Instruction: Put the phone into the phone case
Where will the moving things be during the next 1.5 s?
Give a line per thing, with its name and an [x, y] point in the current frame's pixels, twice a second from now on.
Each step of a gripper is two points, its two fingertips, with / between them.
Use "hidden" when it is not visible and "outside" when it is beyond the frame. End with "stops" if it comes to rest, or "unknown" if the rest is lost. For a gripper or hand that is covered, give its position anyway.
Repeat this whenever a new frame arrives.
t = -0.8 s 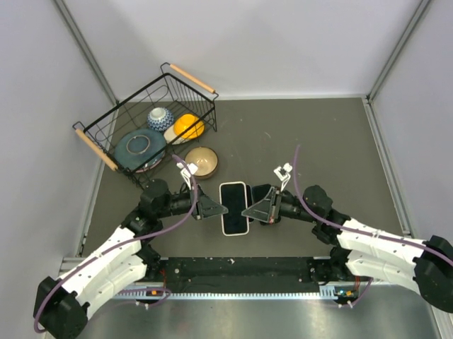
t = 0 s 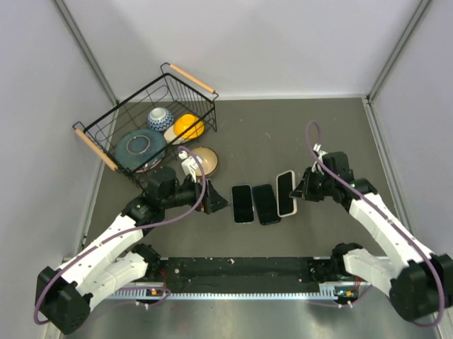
phone in cream case: [286, 194] [292, 205] stops
robot's left gripper: [218, 197]/[230, 202] [218, 200]/[231, 205] [219, 198]/[231, 204] [215, 180]/[227, 192]
robot's right gripper: [292, 195]/[292, 195] [298, 204]/[299, 204] [303, 203]/[308, 205] [300, 179]/[319, 181]

